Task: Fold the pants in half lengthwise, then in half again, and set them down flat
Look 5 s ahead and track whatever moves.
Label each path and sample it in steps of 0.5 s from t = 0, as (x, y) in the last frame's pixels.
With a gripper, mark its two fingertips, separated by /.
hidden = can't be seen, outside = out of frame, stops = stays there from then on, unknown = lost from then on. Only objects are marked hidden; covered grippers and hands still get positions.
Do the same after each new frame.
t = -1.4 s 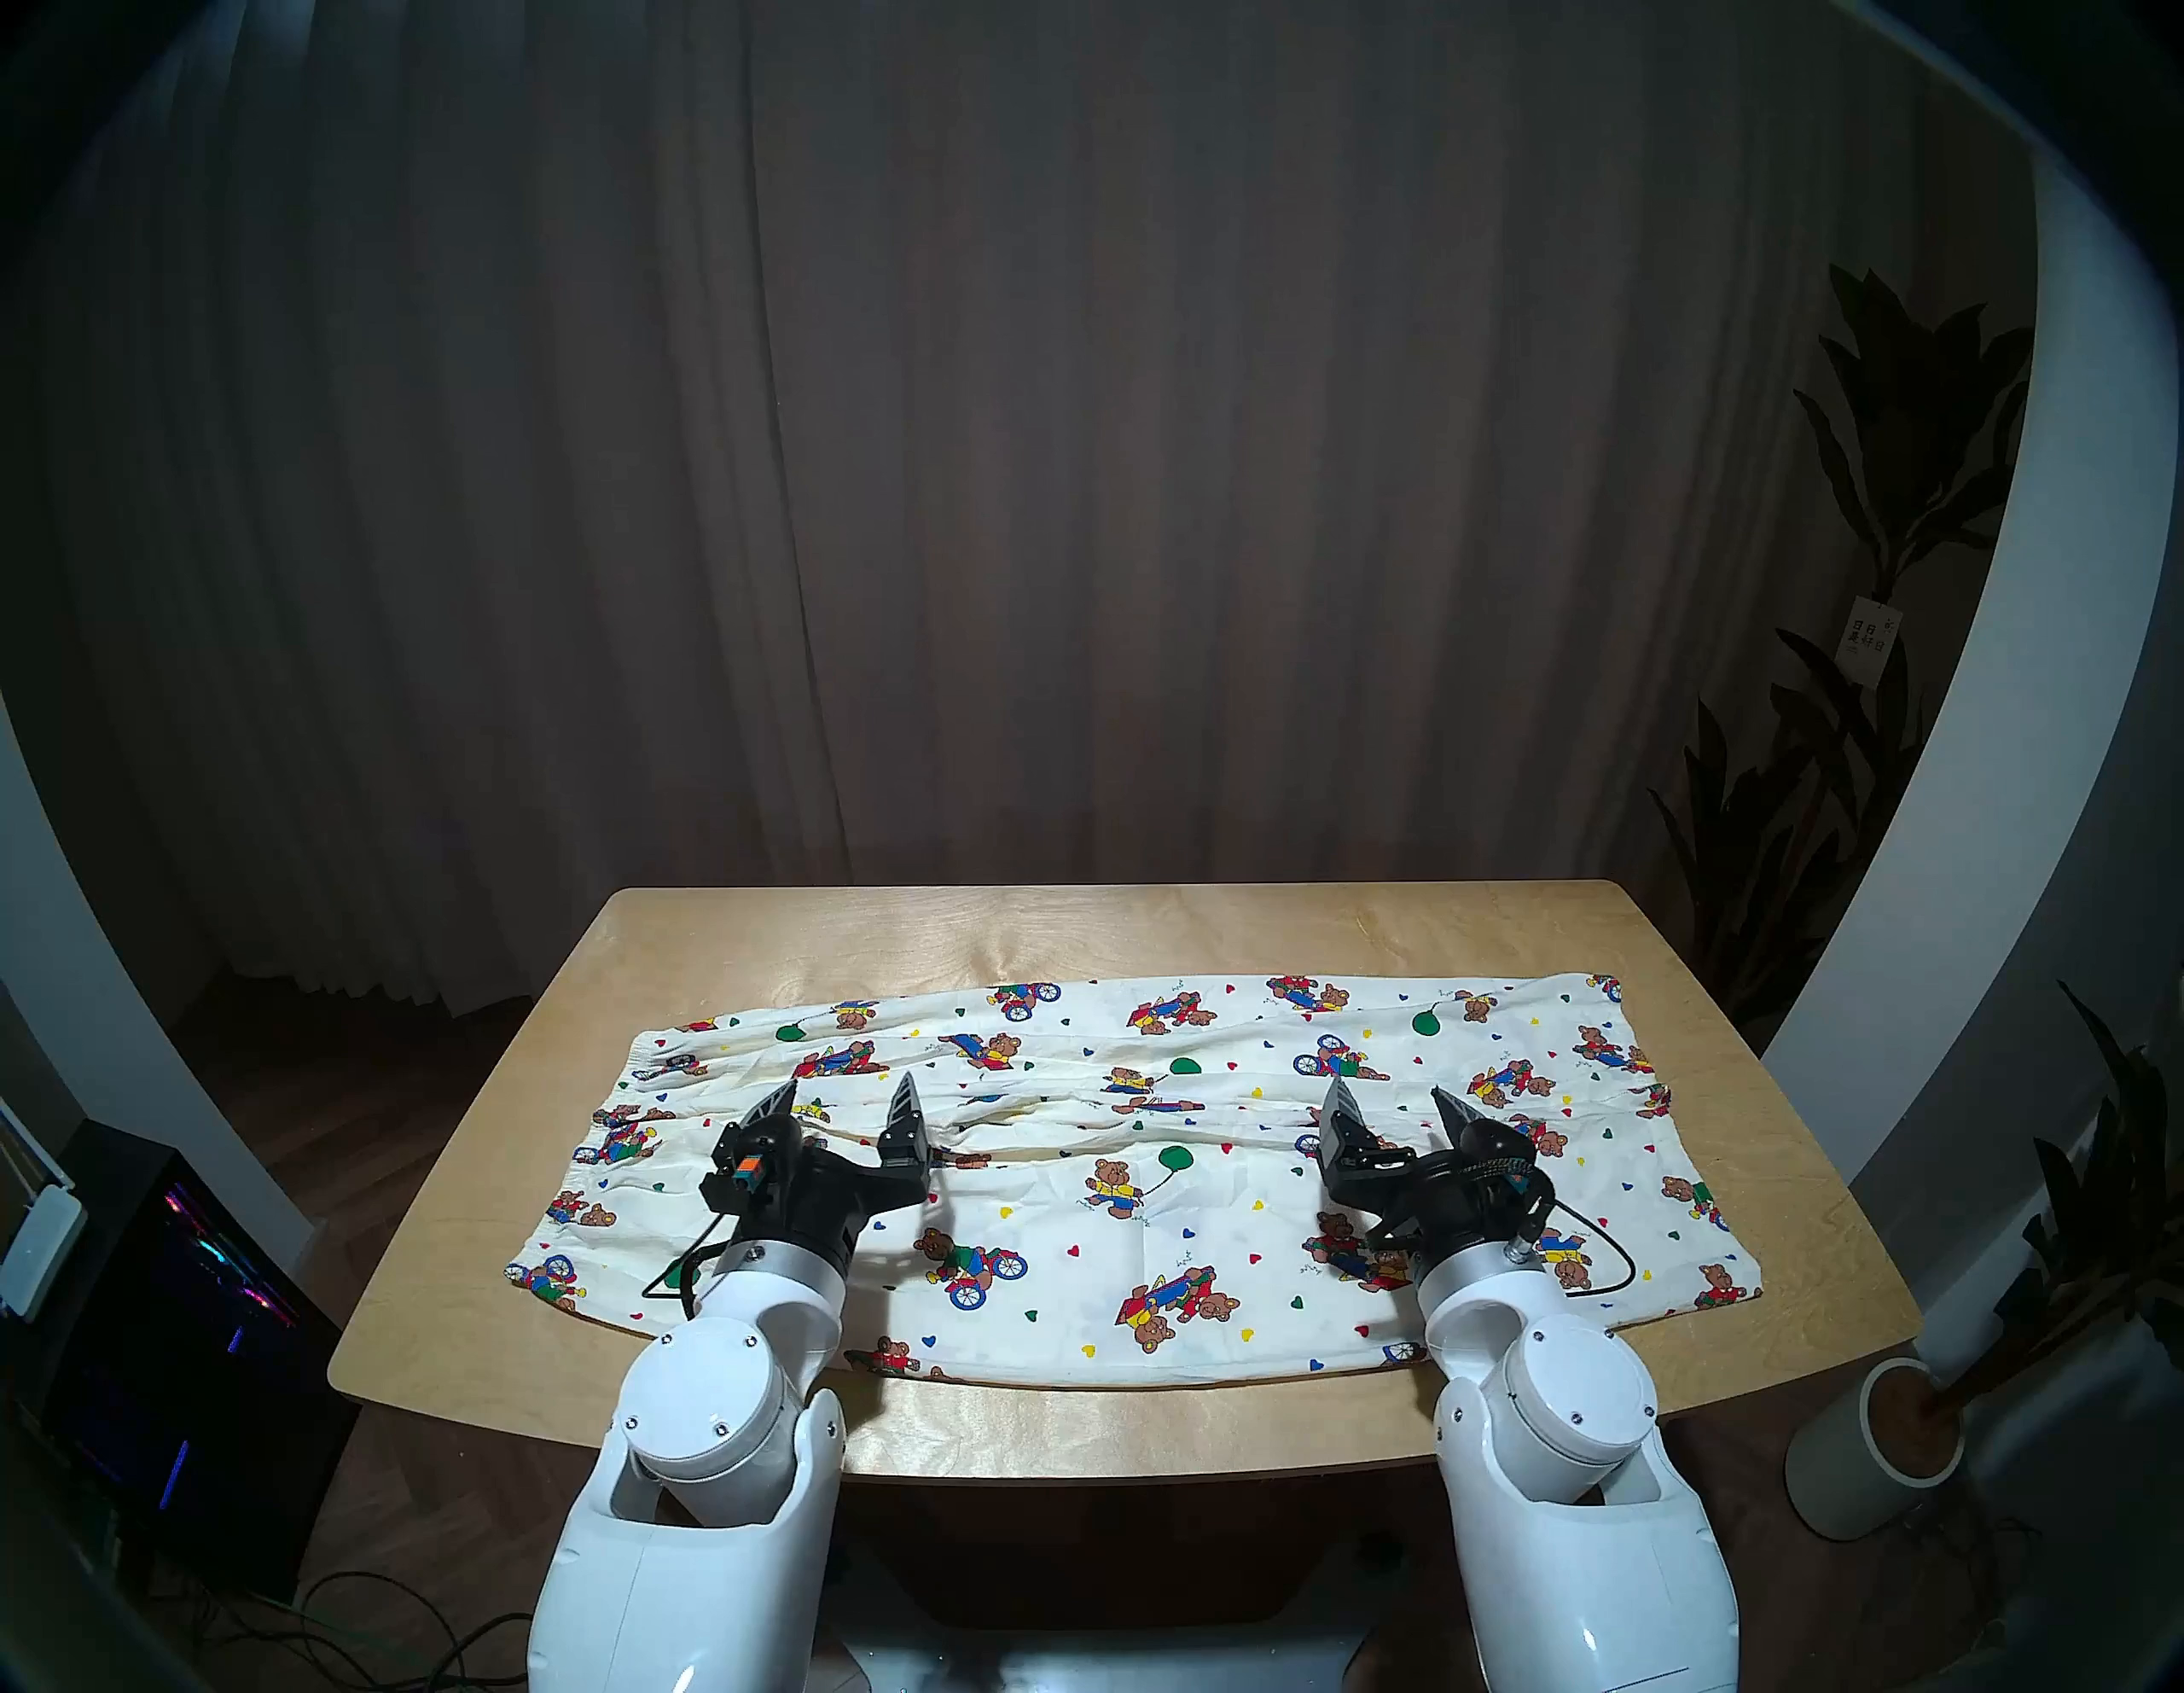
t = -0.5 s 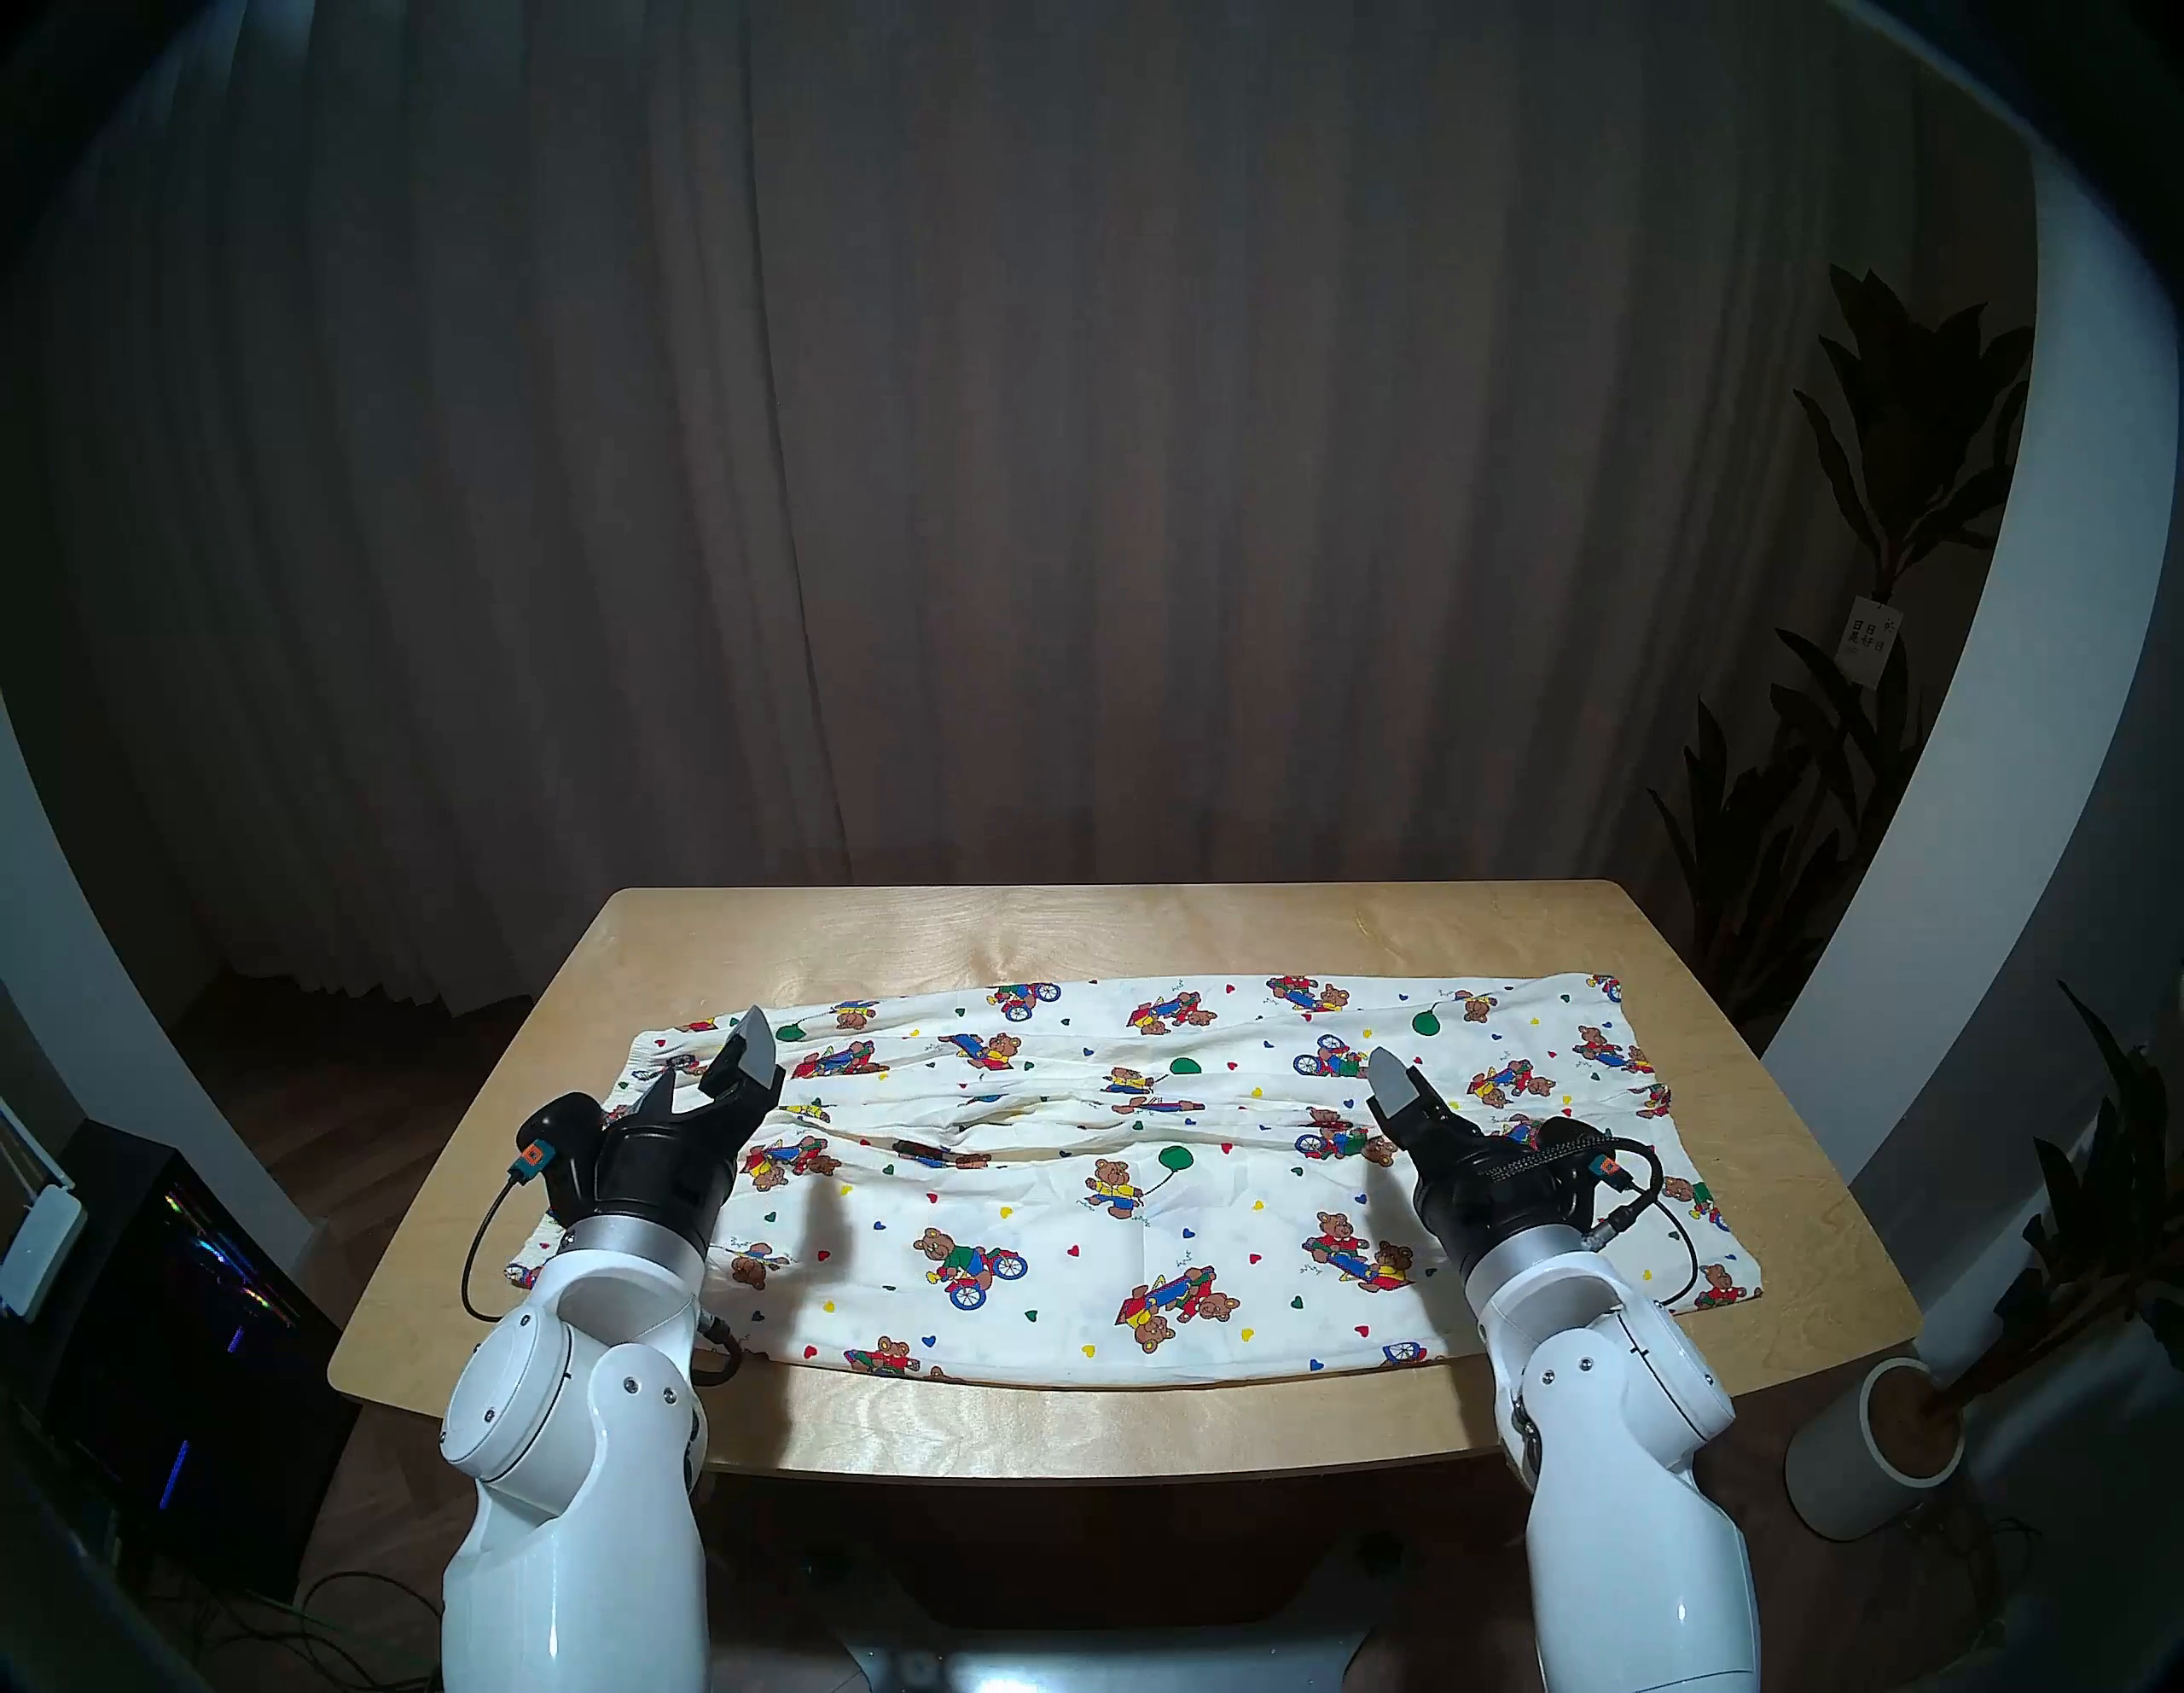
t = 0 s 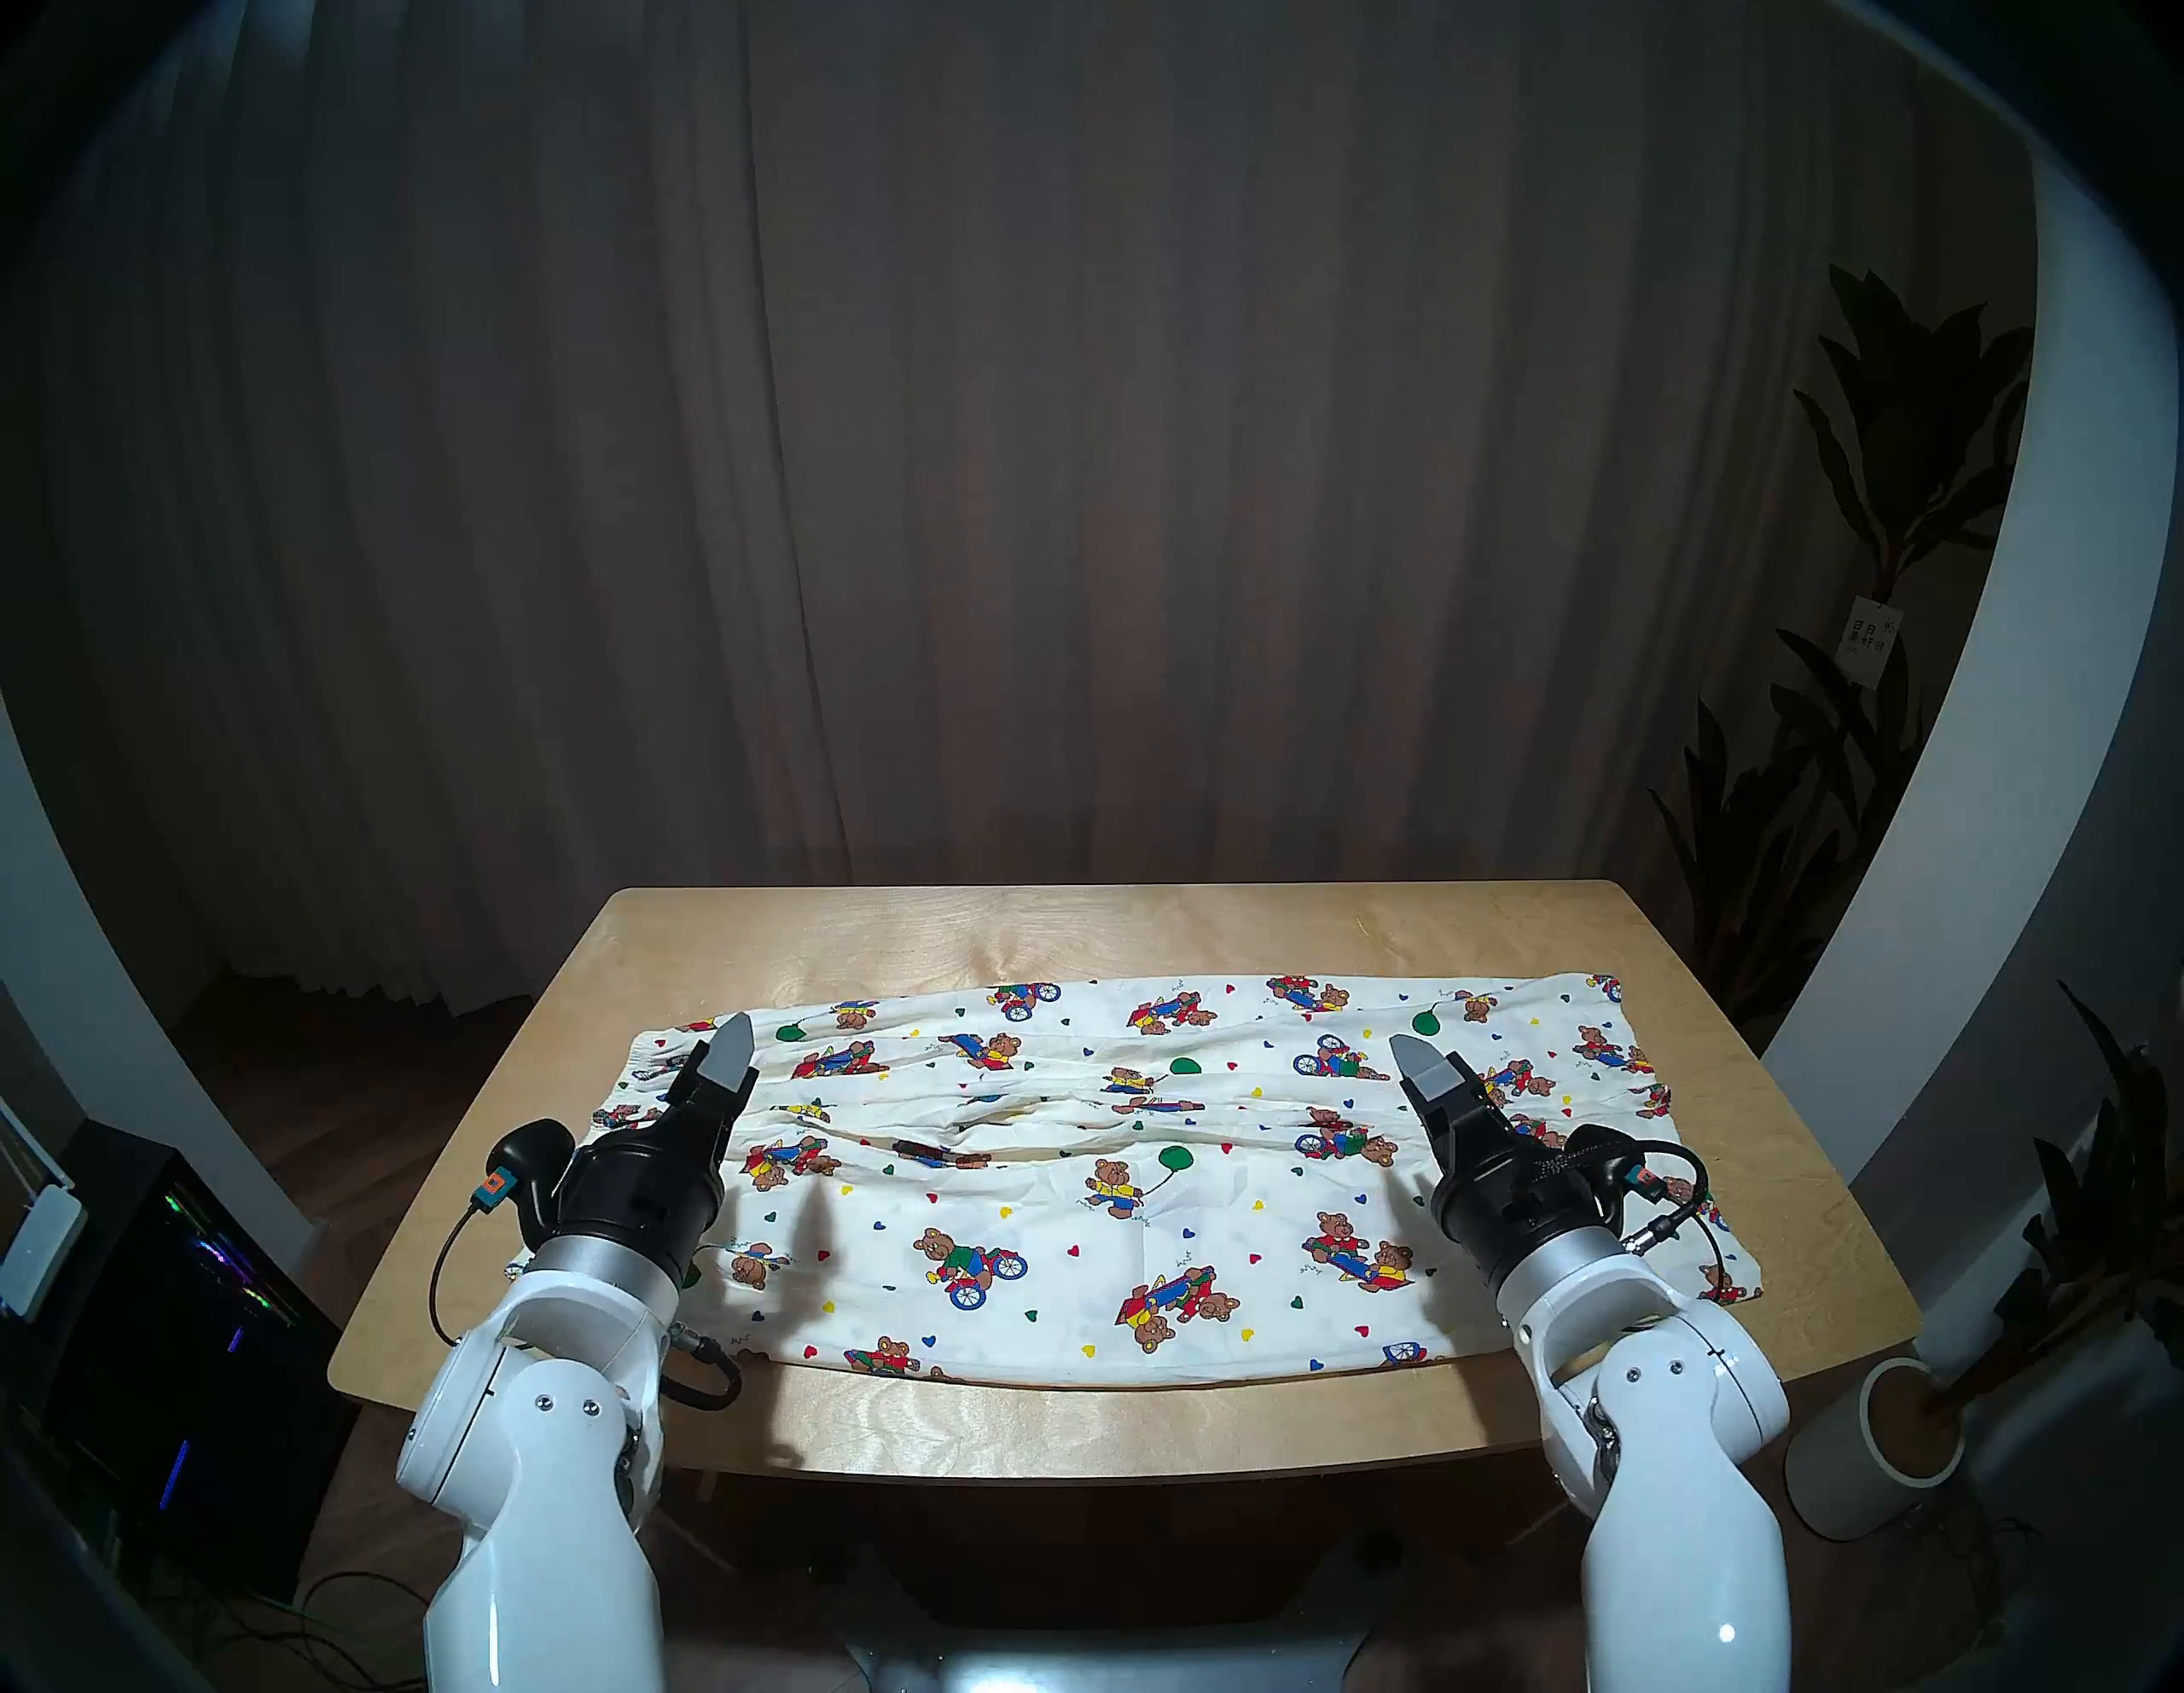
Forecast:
robot's left gripper: (693, 1092)/(744, 1024) (714, 1131)/(732, 1051) (720, 1167)/(729, 1081) (730, 1189)/(726, 1099) (694, 1242)/(691, 1142) (711, 1281)/(709, 1172) (701, 1340)/(698, 1227) (707, 1358)/(713, 1250) (698, 1343)/(710, 1239) stops
robot's right gripper: (1418, 1109)/(1391, 1040) (1449, 1119)/(1424, 1039) (1479, 1122)/(1427, 1053) (1438, 1155)/(1432, 1063) (1486, 1194)/(1475, 1091) (1494, 1241)/(1488, 1133) (1514, 1278)/(1499, 1177) (1534, 1311)/(1510, 1215) (1541, 1341)/(1518, 1246) (1570, 1348)/(1559, 1248) (1589, 1387)/(1578, 1286)

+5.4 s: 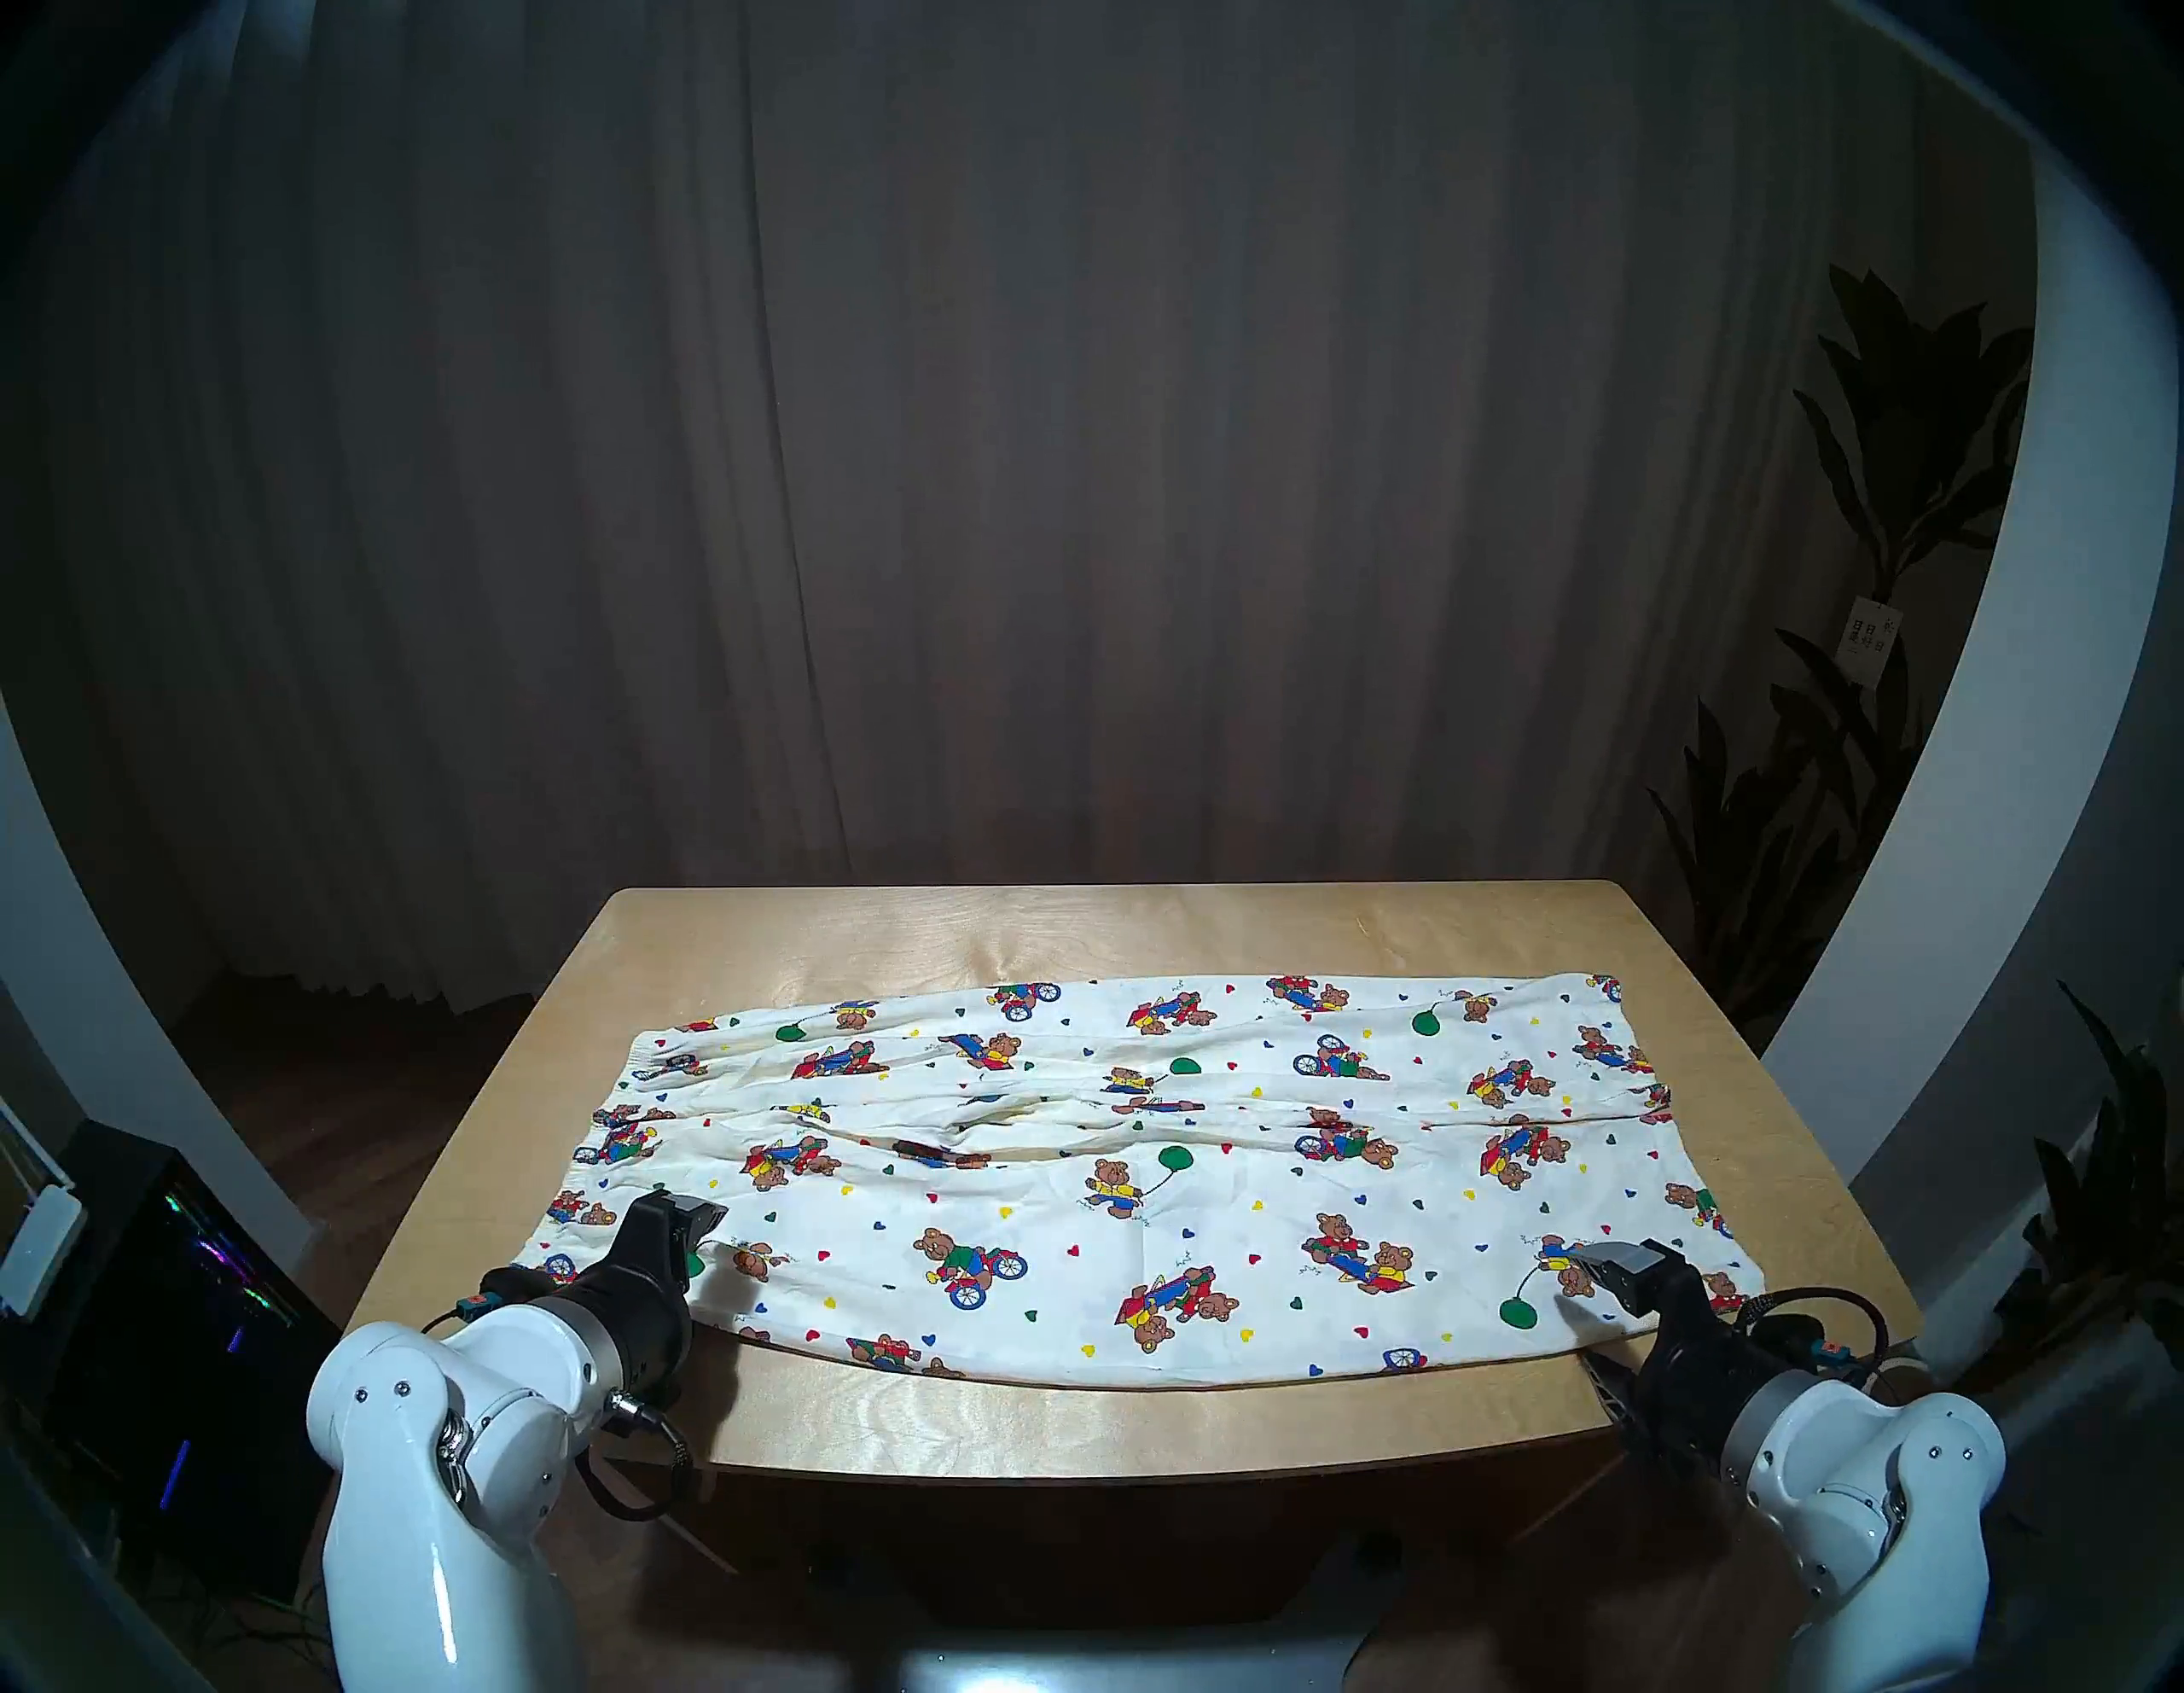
white teddy bear print pants: (1143, 1174) (1143, 1172) (1143, 1171) (1143, 1159) (1143, 1133) (1149, 1101) (1156, 1086) (1160, 1082) (1158, 1071) stops
robot's left gripper: (703, 1318)/(725, 1219) (707, 1300)/(731, 1202) (667, 1296)/(679, 1248) (658, 1275)/(662, 1259) (668, 1250)/(668, 1247) (672, 1144)/(672, 1141) (705, 1069)/(706, 1066) (733, 1039)/(734, 1036) (739, 1015)/(741, 1012) (749, 1003)/(751, 1000) (734, 1018)/(777, 953)
robot's right gripper: (1579, 1354)/(1567, 1256) (1564, 1306)/(1548, 1214) (1567, 1304)/(1550, 1212) (1575, 1299)/(1567, 1257) (1598, 1252)/(1597, 1249) (1615, 1158)/(1615, 1155) (1611, 1091)/(1610, 1088) (1586, 1046)/(1586, 1042) (1553, 1009)/(1552, 1006) (1524, 984)/(1523, 981) (1509, 974)/(1508, 971)

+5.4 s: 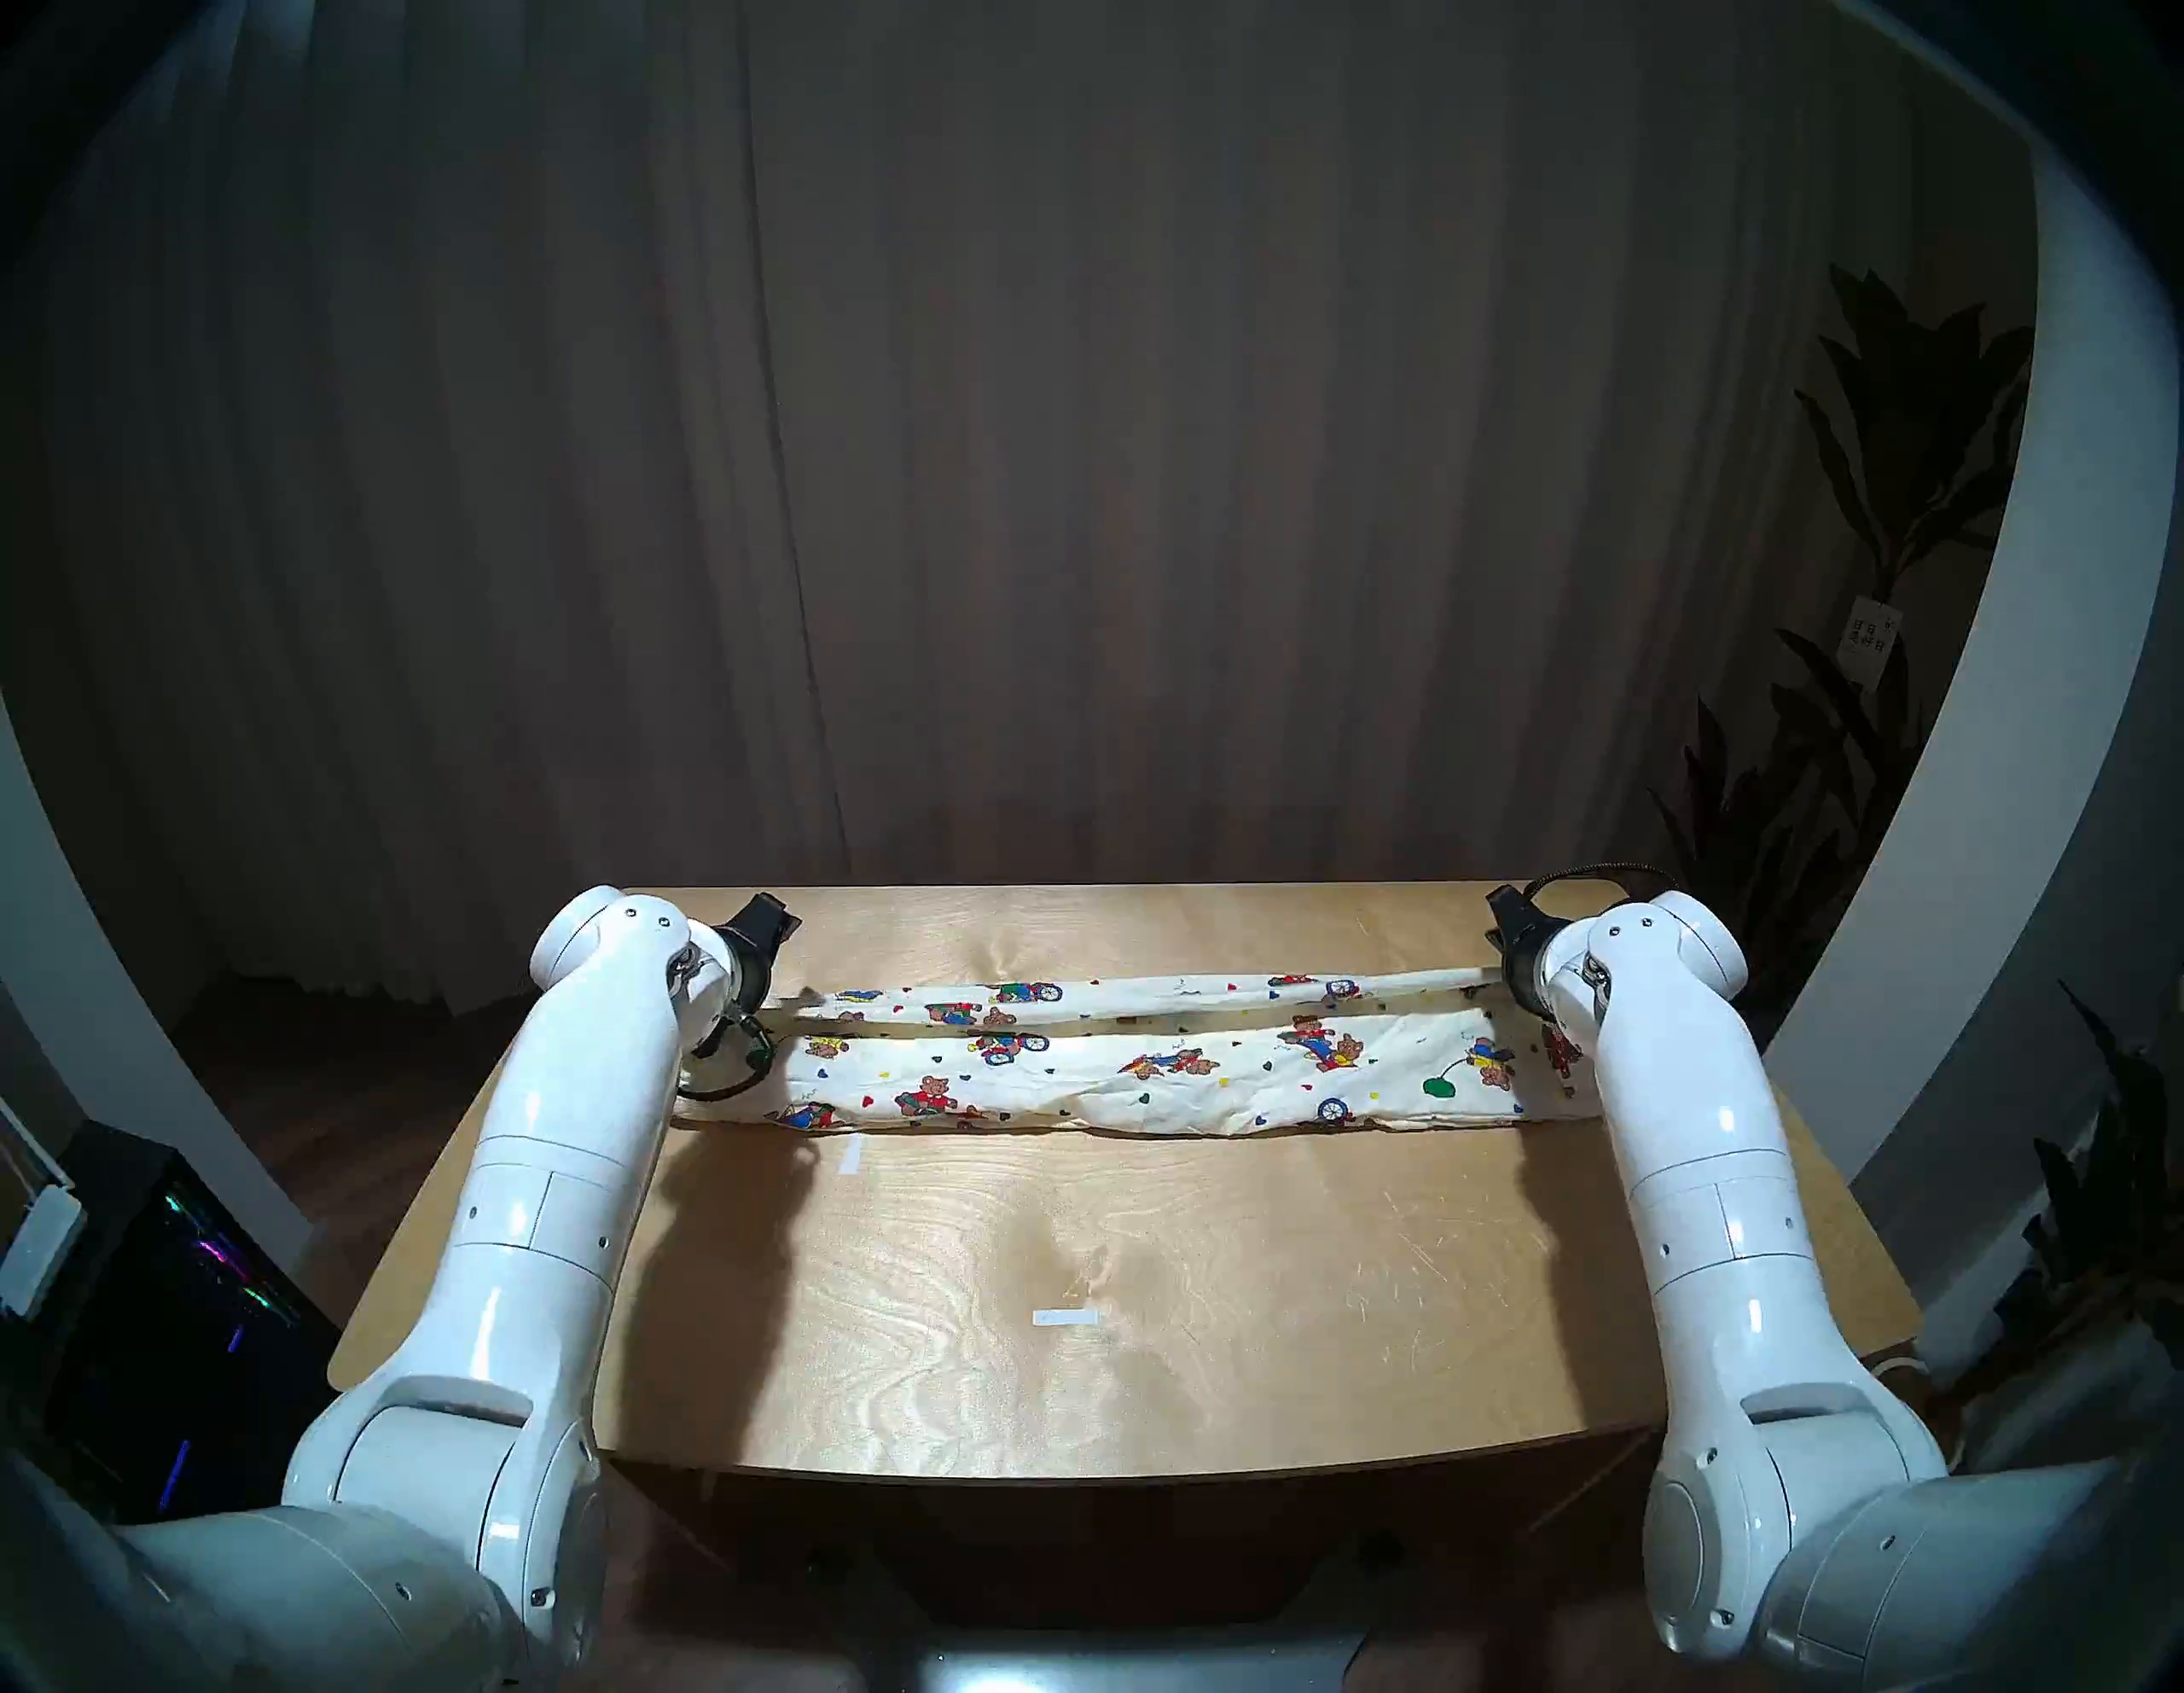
robot's left gripper: (735, 1010)/(784, 940) (736, 961)/(788, 895) (723, 960)/(782, 900) (719, 945)/(782, 890) (711, 863)/(779, 811) (654, 974)/(729, 927) (623, 976)/(700, 926) (586, 1060)/(667, 1006) (520, 1123)/(588, 1050) (553, 1136)/(602, 1049) (573, 1138)/(595, 1046)
robot's right gripper: (1508, 961)/(1507, 958) (1539, 961)/(1490, 893) (1546, 930)/(1496, 865) (1549, 889)/(1496, 828) (1515, 808)/(1457, 751) (1509, 830)/(1448, 775) (1549, 876)/(1487, 822) (1575, 887)/(1510, 834) (1560, 903)/(1490, 855) (1550, 905)/(1475, 865) (1522, 911)/(1437, 886)

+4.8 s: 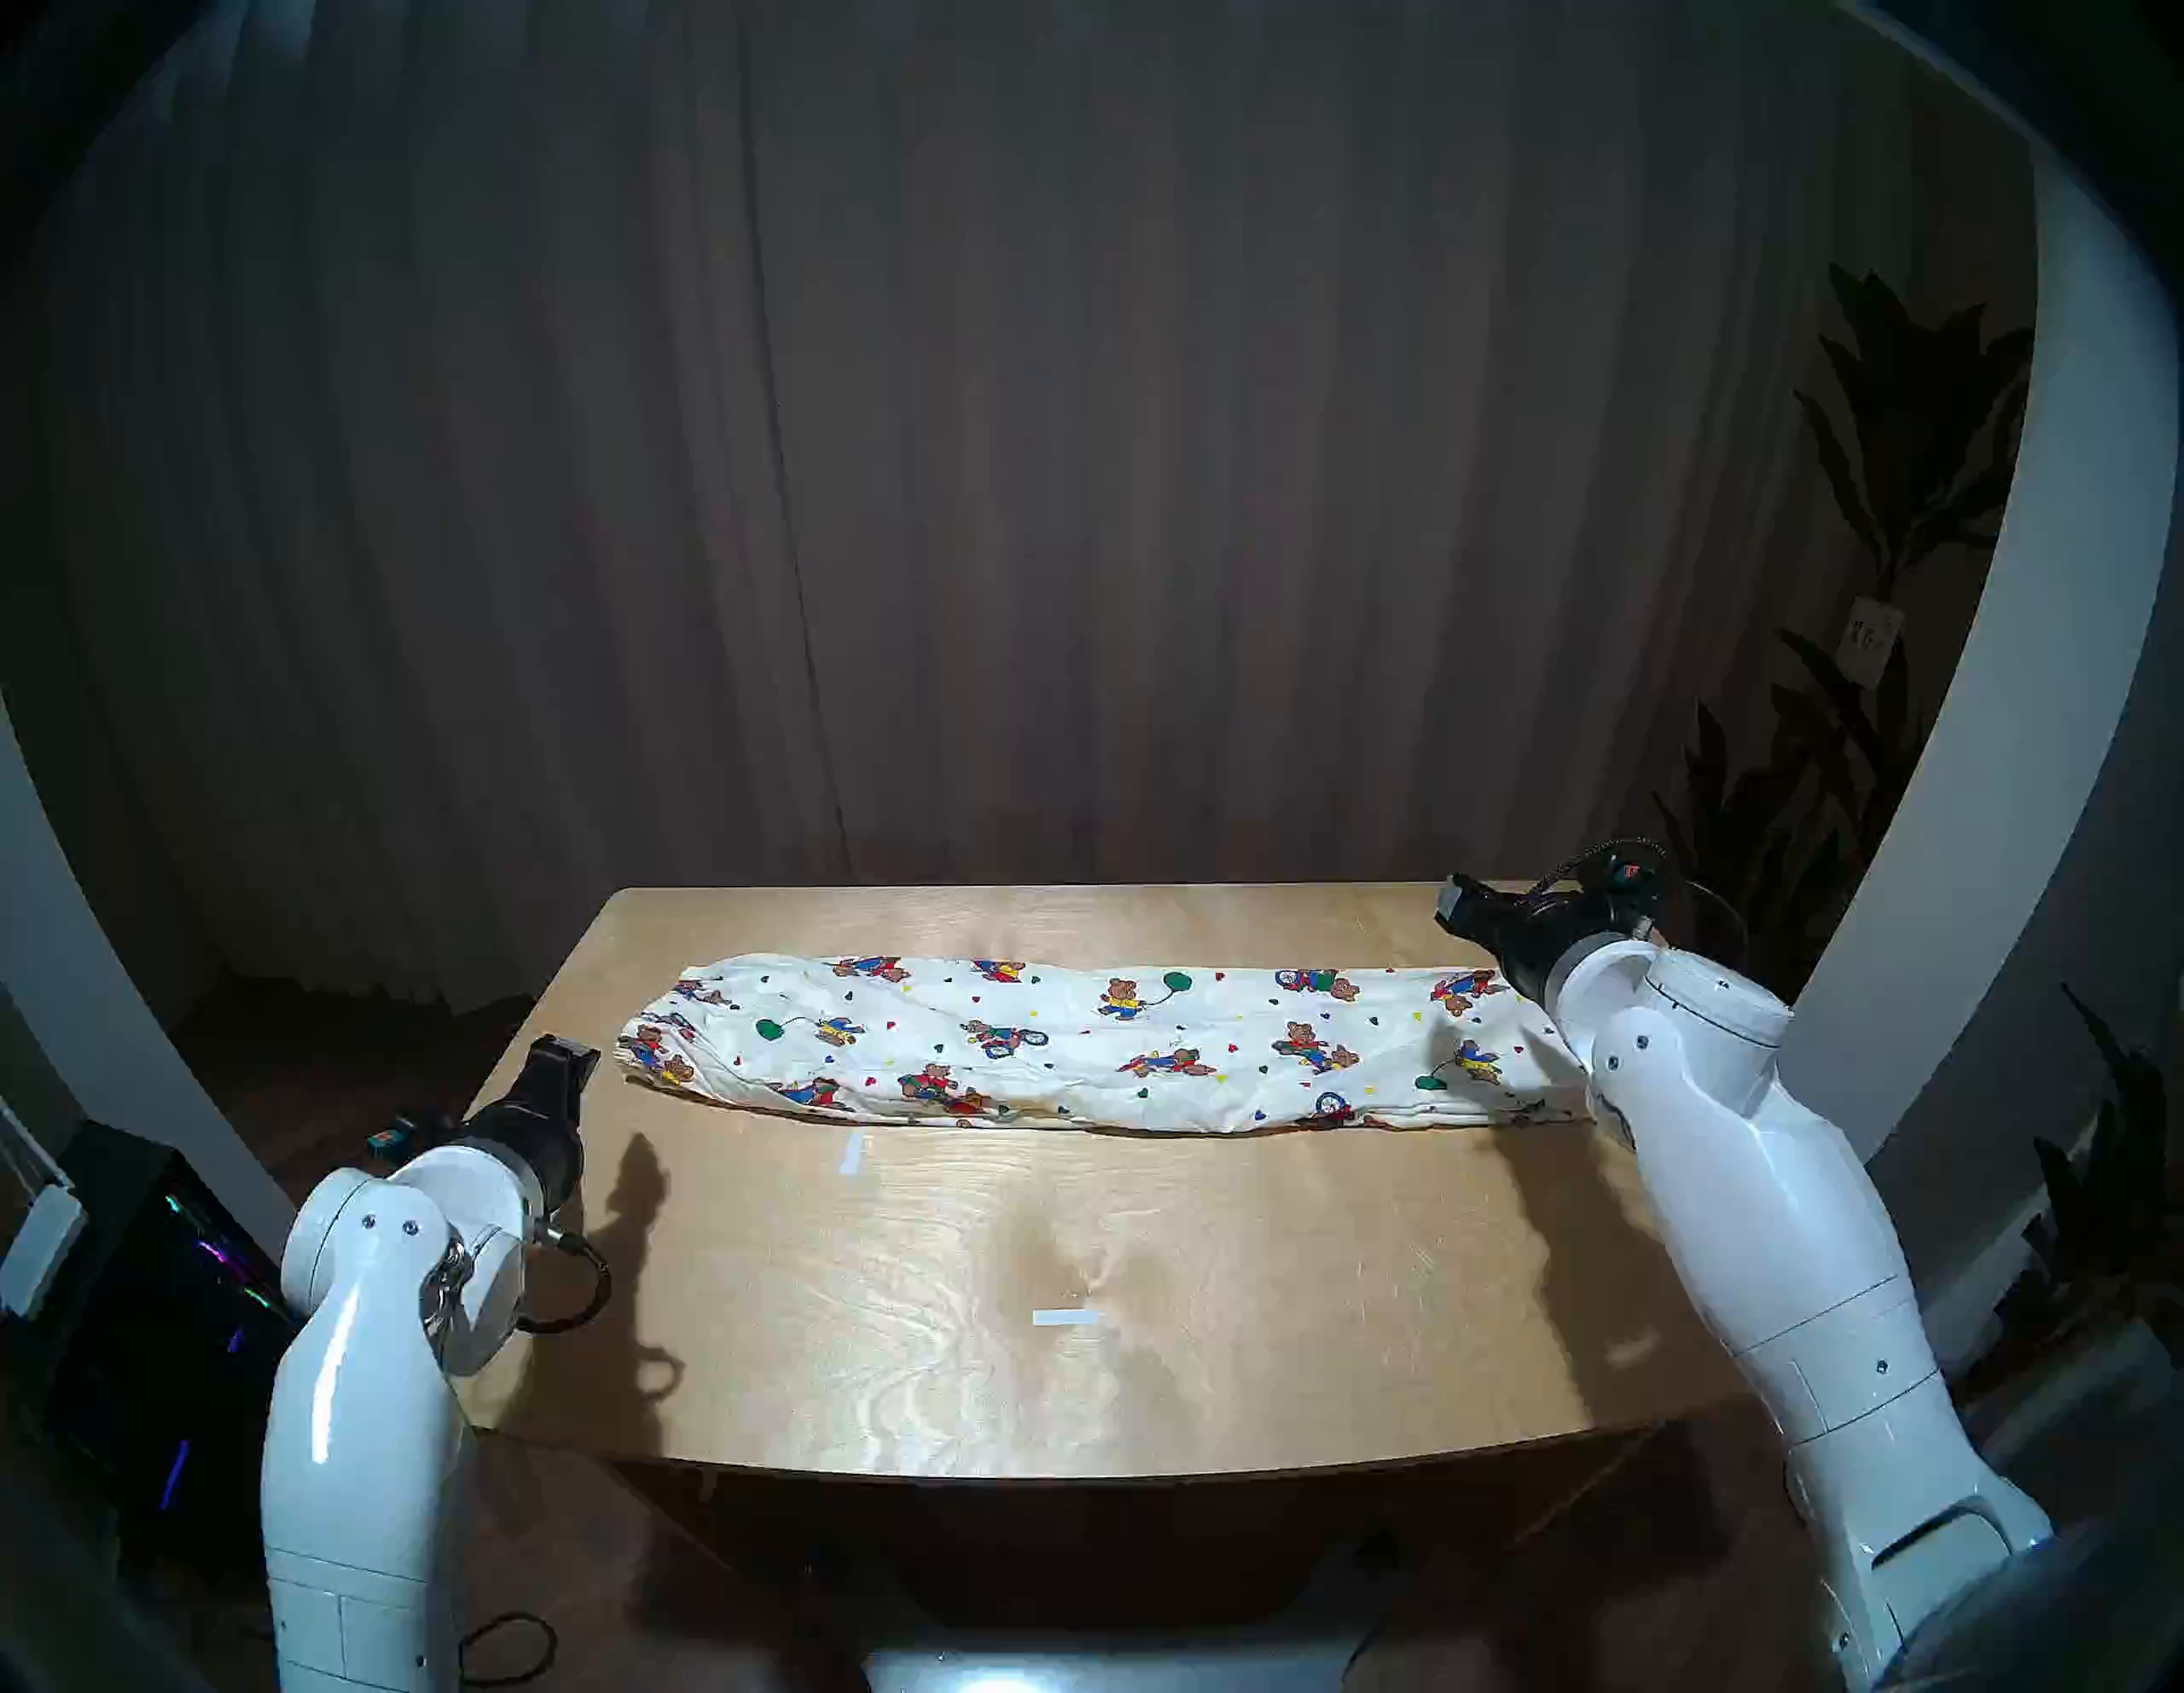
white teddy bear print pants: (1147, 1044) (1147, 1044) (1147, 1044) (1152, 1044) (1158, 1044) (1165, 1041) (1173, 1041) (1185, 1041) (1207, 1033) (1243, 1028) (1282, 1025)
robot's left gripper: (560, 1150)/(591, 1059) (593, 1120)/(611, 1033) (623, 1099)/(644, 1022) (648, 1060)/(676, 993) (654, 1049)/(697, 986) (672, 1052)/(722, 990) (692, 1042)/(739, 978) (748, 990)/(750, 988) (807, 902)/(809, 901) (946, 871)/(948, 869) (1072, 825)/(1074, 823)
robot's right gripper: (1533, 912)/(1451, 881) (1523, 901)/(1431, 885) (1530, 862)/(1435, 852) (1554, 839)/(1457, 828) (1587, 815)/(1489, 797) (1604, 802)/(1507, 778) (1616, 814)/(1519, 790) (1628, 813)/(1532, 788) (1647, 839)/(1552, 814) (1703, 866)/(1607, 841) (1781, 899)/(1684, 874)

